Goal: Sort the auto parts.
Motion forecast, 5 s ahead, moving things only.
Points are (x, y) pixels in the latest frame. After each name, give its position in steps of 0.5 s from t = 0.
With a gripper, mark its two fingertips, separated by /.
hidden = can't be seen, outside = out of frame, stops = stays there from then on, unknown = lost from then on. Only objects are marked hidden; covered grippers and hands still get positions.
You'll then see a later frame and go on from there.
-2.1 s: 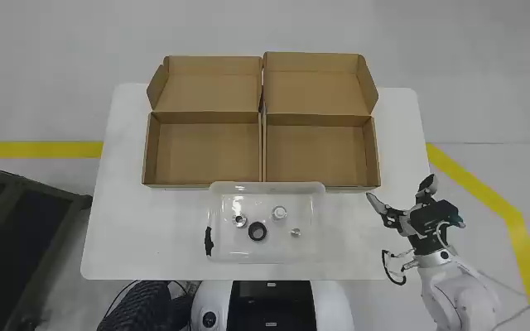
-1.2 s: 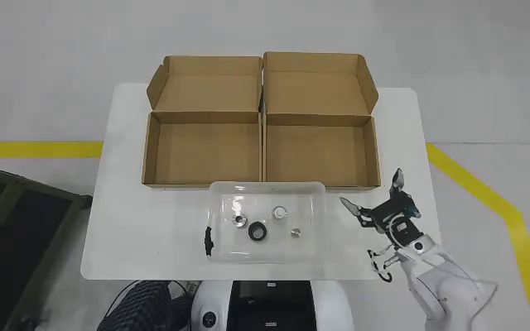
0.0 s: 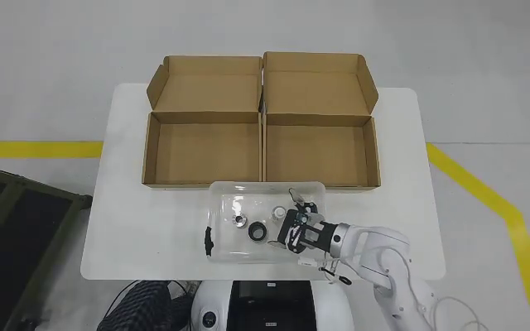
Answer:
white spray bottle: (279, 213) (279, 213) (279, 213) (279, 209) (271, 206) (279, 191) (301, 168) (318, 169) (317, 170) (306, 156) (302, 142)
robot's right gripper: (268, 247)/(288, 193) (269, 230)/(280, 200) (270, 222)/(276, 208) (272, 216)/(279, 200) (260, 218)/(267, 200) (263, 201)/(272, 180) (294, 182)/(307, 157) (313, 187)/(328, 159) (309, 187)/(323, 161) (296, 164)/(309, 144) (294, 147)/(305, 132)

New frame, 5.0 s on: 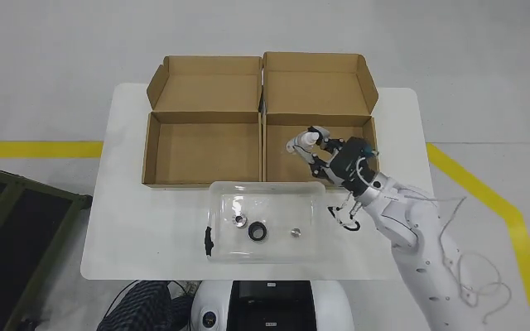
white spray bottle: (302, 142) (290, 148) (283, 146) (285, 148) stops
robot's right gripper: (294, 147)/(305, 132) (280, 152)/(290, 139) (274, 149)/(283, 138) (274, 149)/(284, 138) (272, 160)/(302, 129) (268, 176)/(301, 128) (273, 228)/(295, 172) (281, 249)/(298, 193) (286, 253)/(299, 197) (292, 244)/(298, 206) (294, 246)/(298, 211)

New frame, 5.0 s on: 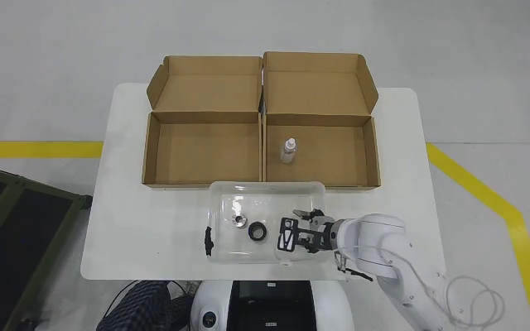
metal plug with yellowish cap: hidden hidden hidden hidden hidden (265, 194) (276, 175) (296, 167) (314, 147) (315, 140) (300, 137)
robot's right gripper: (294, 246)/(298, 211) (292, 245)/(295, 219) (294, 235)/(294, 229) (289, 229)/(289, 223) (277, 216)/(279, 209) (260, 203)/(262, 195) (270, 182)/(274, 172) (288, 175)/(293, 162) (306, 155)/(312, 142) (306, 148)/(313, 135) (292, 143)/(298, 132)

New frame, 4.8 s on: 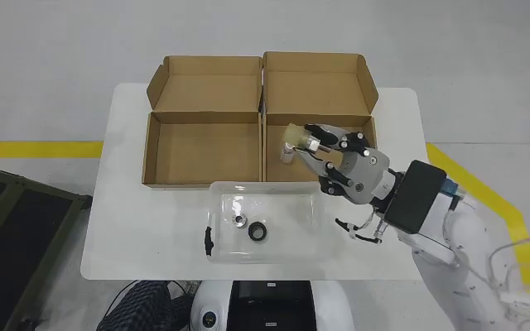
metal plug with yellowish cap: (304, 138) (294, 135) (305, 132) (315, 136) (321, 138) hidden hidden hidden hidden (310, 153) (310, 153)
robot's right gripper: (297, 146)/(303, 135) (290, 141)/(295, 133) (302, 137)/(306, 130) (311, 139)/(316, 134) (315, 148)/(318, 144) (310, 153)/(313, 149) (307, 157)/(311, 152) (301, 162)/(313, 143) (298, 168)/(313, 141) (284, 205)/(296, 166) (274, 241)/(280, 202)

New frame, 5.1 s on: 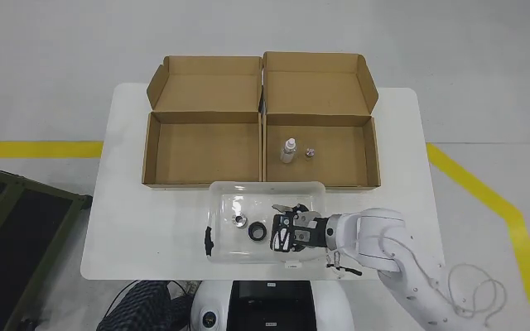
black cylindrical sleeve: (258, 232) (258, 232) (258, 232) (258, 232) (257, 228) (257, 221) (256, 214) (260, 205) (267, 196) (274, 186) (270, 184)
robot's right gripper: (272, 245)/(277, 206) (265, 250)/(269, 210) (260, 252)/(262, 211) (255, 251)/(258, 212) (253, 246)/(254, 222) (252, 240)/(253, 215) (249, 232)/(251, 205) (255, 217)/(259, 186) (263, 207)/(268, 172) (265, 207)/(270, 169) (261, 204)/(266, 168)

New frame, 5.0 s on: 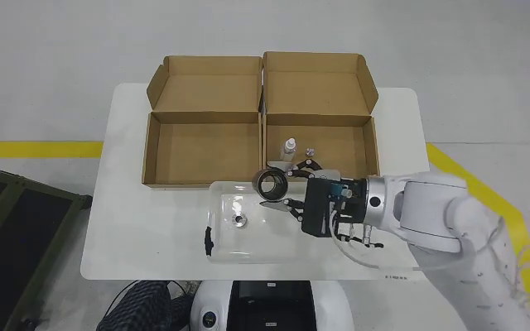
black cylindrical sleeve: (270, 184) (258, 165) (251, 157) (246, 158) (241, 158) (242, 160) (247, 165) hidden (247, 165) stops
robot's right gripper: (261, 204)/(266, 168) (248, 183)/(254, 154) (234, 168)/(241, 143) (228, 163)/(236, 141) (233, 169)/(241, 149) (234, 170)/(242, 151) (233, 176)/(246, 142) (217, 193)/(227, 140) (228, 247)/(232, 187) (234, 247)/(239, 193) (235, 250)/(239, 199)

